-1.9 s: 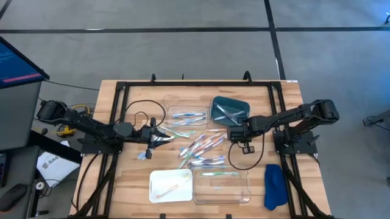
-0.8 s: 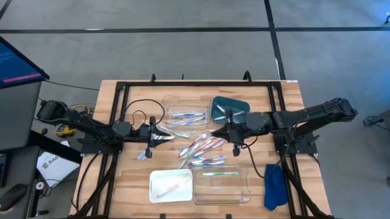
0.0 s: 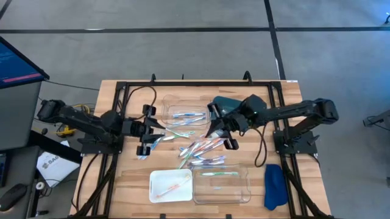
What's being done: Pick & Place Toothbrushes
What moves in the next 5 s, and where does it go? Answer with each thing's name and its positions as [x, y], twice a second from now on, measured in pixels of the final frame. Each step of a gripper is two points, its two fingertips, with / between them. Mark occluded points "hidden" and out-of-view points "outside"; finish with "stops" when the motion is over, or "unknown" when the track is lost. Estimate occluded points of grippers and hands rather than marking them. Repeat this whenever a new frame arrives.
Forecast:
orange and white toothbrush: [208, 137] [204, 127] [201, 126] [197, 127] [191, 127] [188, 125] [188, 124] [187, 124] [184, 124] [181, 126] [174, 123]
robot's left gripper: [166, 129]/[165, 135] [186, 131]/[187, 139] [185, 121]/[188, 135] [186, 119]/[189, 133] [187, 119]/[190, 133] [187, 118]/[190, 132] [186, 118]/[190, 131] [187, 121]/[189, 128] [188, 125]/[188, 126] [186, 123]/[186, 124] [179, 120]/[179, 120]
robot's right gripper: [206, 138]/[206, 138] [203, 127]/[203, 127] [198, 130]/[198, 130] [196, 127]/[196, 127] [186, 128]/[186, 128] [186, 126]/[186, 126] [185, 125]/[185, 125] [185, 124]/[185, 124] [185, 124]/[185, 124] [183, 122]/[182, 114] [189, 123]/[188, 109]

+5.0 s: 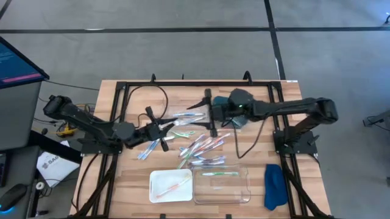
orange and white toothbrush: [174, 123] [175, 146] [177, 169] [175, 180] [172, 185] [173, 186] [173, 186] [172, 186] [171, 185] [171, 182] [171, 178]
robot's left gripper: [179, 120]/[179, 120] [172, 128]/[172, 129] [174, 159]/[174, 160] [166, 180]/[166, 180] [165, 180]/[164, 181] [168, 183]/[167, 184] [165, 182]/[164, 182] [166, 182]/[165, 183] [166, 183]/[166, 184] [167, 177]/[166, 178] [165, 174]/[165, 175]
robot's right gripper: [189, 123]/[188, 109] [205, 109]/[204, 96] [206, 103]/[206, 91] [208, 103]/[208, 92] [208, 100]/[209, 88] [208, 100]/[209, 88] [209, 99]/[209, 87] stops

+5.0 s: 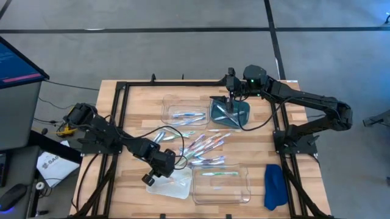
robot's left gripper: [165, 174]/[165, 175] [167, 174]/[165, 175] [168, 172]/[166, 176] [169, 172]/[166, 175] [177, 157]/[177, 158] [172, 155]/[172, 155] [167, 161]/[167, 161] [165, 167]/[165, 167] [169, 157]/[169, 157] [182, 142]/[182, 142] [184, 126]/[184, 126]

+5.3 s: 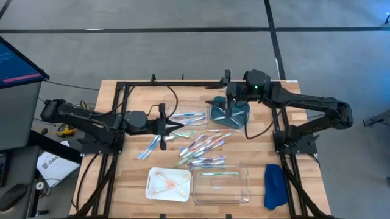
robot's right gripper: [205, 102]/[205, 89] [204, 110]/[203, 97] [204, 110]/[203, 97] [204, 110]/[203, 97] [204, 110]/[203, 97] [204, 110]/[203, 97] [204, 110]/[203, 97] [205, 111]/[204, 98] [219, 125]/[218, 115] [217, 141]/[215, 131] [212, 143]/[210, 133]

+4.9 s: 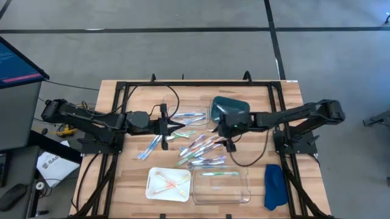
robot's left gripper: [185, 125]/[185, 125] [185, 125]/[185, 125] [185, 128]/[185, 128] [185, 133]/[185, 134] [185, 133]/[185, 133] [185, 133]/[185, 133] [185, 133]/[185, 133] [185, 133]/[185, 133] [185, 133]/[185, 133] [184, 121]/[184, 122] [182, 109]/[182, 109]
robot's right gripper: [214, 142]/[212, 132] [210, 148]/[208, 139] [210, 145]/[209, 138] [210, 142]/[210, 138] [209, 141]/[208, 137] [208, 141]/[208, 137] [210, 143]/[209, 139] [210, 143]/[209, 139] [210, 143]/[209, 139] [209, 141]/[208, 133] [206, 135]/[204, 127]

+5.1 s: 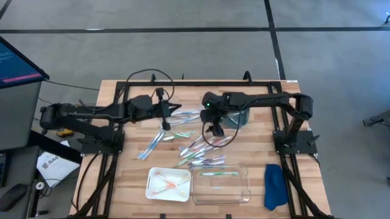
robot's left gripper: [181, 106]/[181, 106] [183, 107]/[183, 107] [183, 111]/[183, 111] [183, 118]/[183, 119] [183, 118]/[183, 118] [183, 118]/[183, 118] [183, 130]/[183, 130] [177, 136]/[177, 136] [174, 133]/[174, 133] [180, 135]/[179, 136] [180, 133]/[179, 138]
robot's right gripper: [206, 132]/[204, 124] [203, 126]/[200, 119] [204, 132]/[201, 127] [205, 133]/[203, 130] [205, 134]/[203, 131] [205, 134]/[203, 131] [206, 137]/[204, 134] [206, 138]/[204, 134] [207, 140]/[205, 137] [209, 144]/[206, 141] [208, 144]/[206, 141]

